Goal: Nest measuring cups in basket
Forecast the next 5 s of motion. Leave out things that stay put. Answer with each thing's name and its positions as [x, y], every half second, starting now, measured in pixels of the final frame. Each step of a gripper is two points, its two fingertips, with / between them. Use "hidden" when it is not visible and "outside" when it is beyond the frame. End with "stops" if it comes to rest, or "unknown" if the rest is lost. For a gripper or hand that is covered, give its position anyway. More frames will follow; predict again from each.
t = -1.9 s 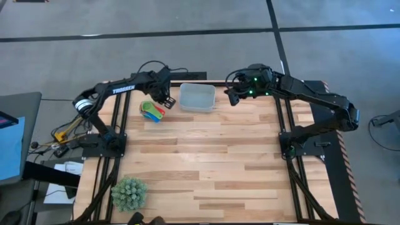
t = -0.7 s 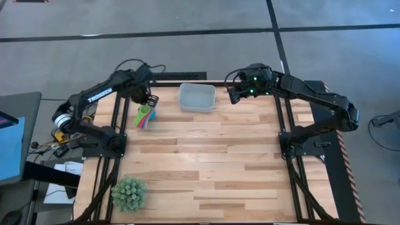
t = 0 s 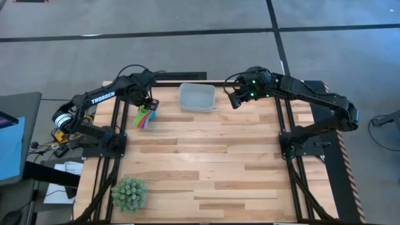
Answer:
stack of colorful measuring cups: [144, 116] [144, 116] [146, 117] [162, 133] [167, 141] [166, 142] [166, 141] [166, 141] stops
robot's left gripper: [142, 104]/[148, 107] [145, 106]/[146, 106] [150, 113]/[151, 113] [162, 128]/[162, 128] [172, 128]/[172, 128] [167, 127]/[172, 130] [163, 124]/[168, 128] [146, 130]/[151, 135] [149, 137]/[153, 140] [161, 146]/[165, 148] [153, 137]/[157, 140]
robot's right gripper: [228, 96]/[229, 95] [228, 96]/[230, 95] [230, 100]/[231, 99] [231, 100]/[232, 99] [231, 99]/[233, 98] [231, 102]/[232, 101] [229, 108]/[230, 107] [209, 125]/[210, 124] [204, 128]/[205, 127] [204, 125]/[205, 125] [186, 130]/[189, 128]

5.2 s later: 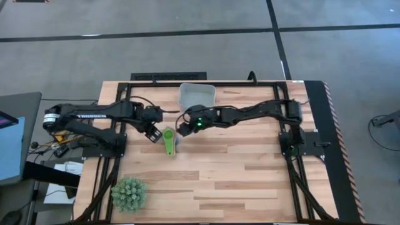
stack of colorful measuring cups: [169, 141] [170, 141] [171, 141] [173, 141] [175, 141] [176, 142] [178, 144] [181, 144] [183, 144] [185, 145] [189, 135]
robot's left gripper: [150, 129]/[154, 133] [151, 135]/[154, 139] [158, 132]/[161, 136] [165, 133]/[167, 137] [158, 134]/[160, 138] [163, 131]/[165, 136] [164, 133]/[166, 137] [169, 136]/[171, 141] [170, 135]/[172, 139] [170, 134]/[172, 138] [157, 111]/[159, 115]
robot's right gripper: [177, 131]/[184, 129] [171, 130]/[179, 127] [172, 129]/[180, 126] [175, 135]/[184, 132] [176, 133]/[184, 130] [175, 134]/[183, 131] [174, 136]/[182, 133] [176, 138]/[184, 136] [180, 140]/[184, 138] [182, 139]/[185, 137] [185, 133]/[188, 131]

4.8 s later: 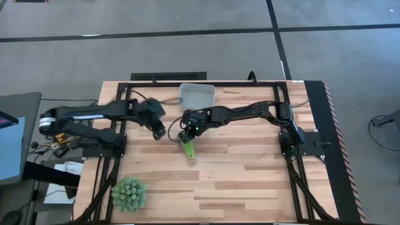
stack of colorful measuring cups: [188, 145] [190, 119] [200, 93] [205, 97] stops
robot's left gripper: [163, 124]/[165, 129] [151, 103]/[154, 106] [155, 106]/[158, 109] [155, 107]/[160, 109] [155, 106]/[159, 108] [157, 104]/[161, 105] [157, 104]/[162, 106] [155, 105]/[160, 106] [172, 102]/[174, 105] [167, 107]/[167, 107] [158, 115]/[158, 115]
robot's right gripper: [185, 137]/[188, 135] [189, 112]/[191, 110] [201, 83]/[203, 81] [199, 88]/[201, 85] [200, 90]/[201, 86] [201, 96]/[202, 93] [201, 95]/[202, 90] [200, 84]/[204, 78] [209, 96]/[211, 92] [234, 118]/[234, 117] [241, 127]/[241, 126]

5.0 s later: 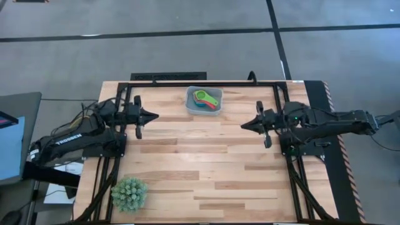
robot's left gripper: [158, 115]/[158, 115] [154, 118]/[154, 118] [155, 121]/[155, 121] [156, 126]/[156, 126] [158, 130]/[158, 130] stops
robot's right gripper: [241, 127]/[241, 126] [251, 127]/[251, 127] [252, 130]/[252, 130] [251, 133]/[251, 132] stops

